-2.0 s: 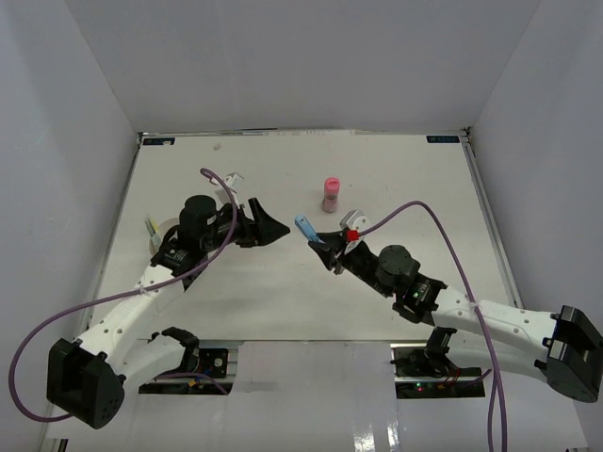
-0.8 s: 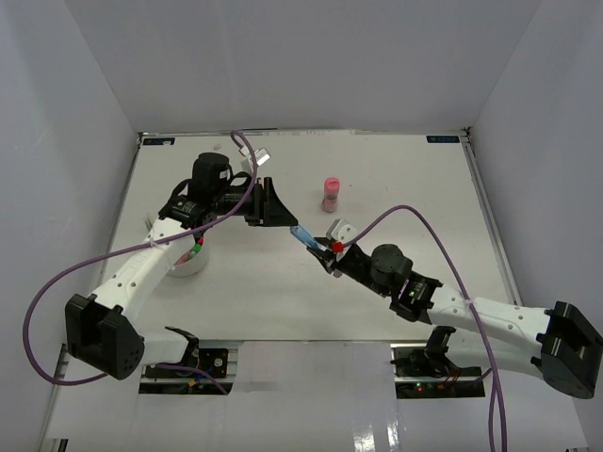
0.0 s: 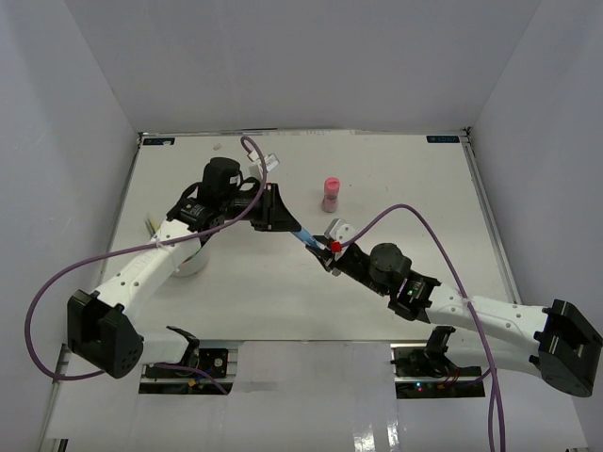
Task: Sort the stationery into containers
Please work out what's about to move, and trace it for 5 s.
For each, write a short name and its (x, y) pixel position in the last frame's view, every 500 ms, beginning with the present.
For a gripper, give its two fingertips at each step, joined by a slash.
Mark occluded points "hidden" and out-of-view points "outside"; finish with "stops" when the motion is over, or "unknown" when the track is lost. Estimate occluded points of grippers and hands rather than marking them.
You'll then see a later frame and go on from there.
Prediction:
light blue correction tape: (305, 237) (310, 238) (314, 236) (316, 236) (315, 239) (275, 234) (219, 230) (188, 245) (184, 250) (189, 251) (193, 249)
robot's left gripper: (298, 227)/(301, 227) (305, 228)/(308, 229) (311, 228)/(314, 229) (313, 230)/(316, 231) (315, 236)/(318, 237) (278, 219)/(282, 220) (212, 221)/(217, 221) (181, 233)/(186, 232) (179, 239)/(184, 238) (169, 243)/(194, 240) (203, 211)/(232, 208)
robot's right gripper: (306, 244)/(311, 237) (309, 243)/(315, 236) (314, 241)/(319, 234) (316, 242)/(322, 236) (306, 243)/(327, 217) (321, 259)/(344, 234) (325, 270)/(347, 247) (327, 268)/(350, 245) (329, 267)/(353, 245) (331, 264)/(357, 244) (344, 254)/(372, 239)

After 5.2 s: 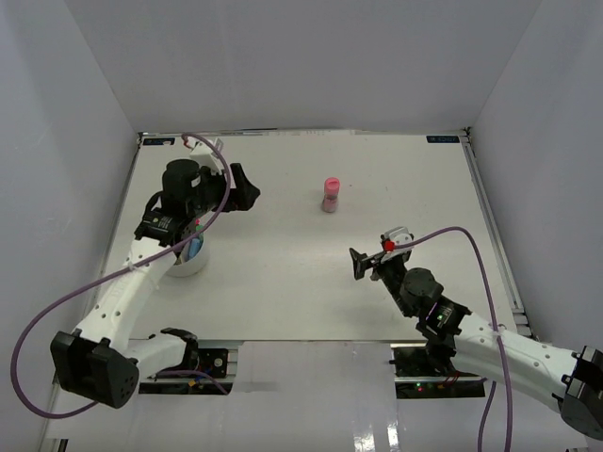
pink-capped tube: (331, 194) (331, 194) (331, 194) (330, 194) (307, 178) hidden hidden hidden hidden (173, 234) (173, 234)
robot's left gripper: (232, 190)/(259, 191) (304, 183)/(326, 196) (325, 177)/(341, 189) (337, 182)/(346, 191) (296, 151)/(311, 156) (176, 185)/(195, 181) (154, 210)/(171, 203) (154, 216)/(170, 208) (153, 223)/(177, 212) (143, 201)/(177, 188) (136, 225)/(175, 222)
robot's right gripper: (351, 247)/(381, 235) (355, 248)/(384, 238) (352, 252)/(380, 241) (351, 254)/(379, 241) (350, 253)/(378, 241) (347, 255)/(374, 241) (345, 257)/(372, 243) (344, 258)/(371, 243) (344, 258)/(371, 243) (353, 243)/(382, 230) (414, 233)/(448, 223)

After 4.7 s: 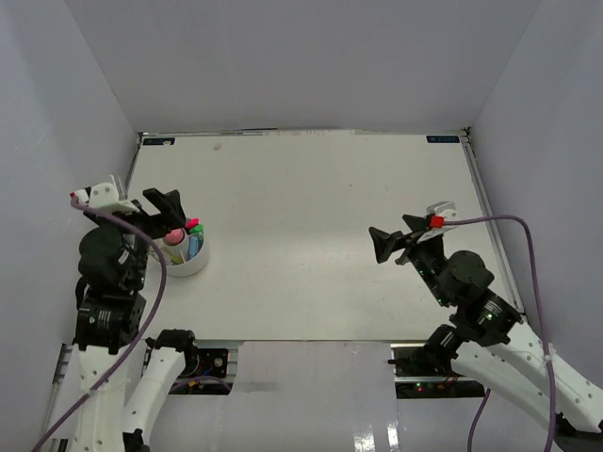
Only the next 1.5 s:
robot's left gripper: (138, 198)/(175, 189) (141, 240)/(178, 238) (138, 258)/(174, 258) (134, 261)/(169, 261)
robot's right gripper: (371, 227)/(402, 215) (430, 239)/(465, 231) (419, 246)/(453, 238) (418, 246)/(453, 239)

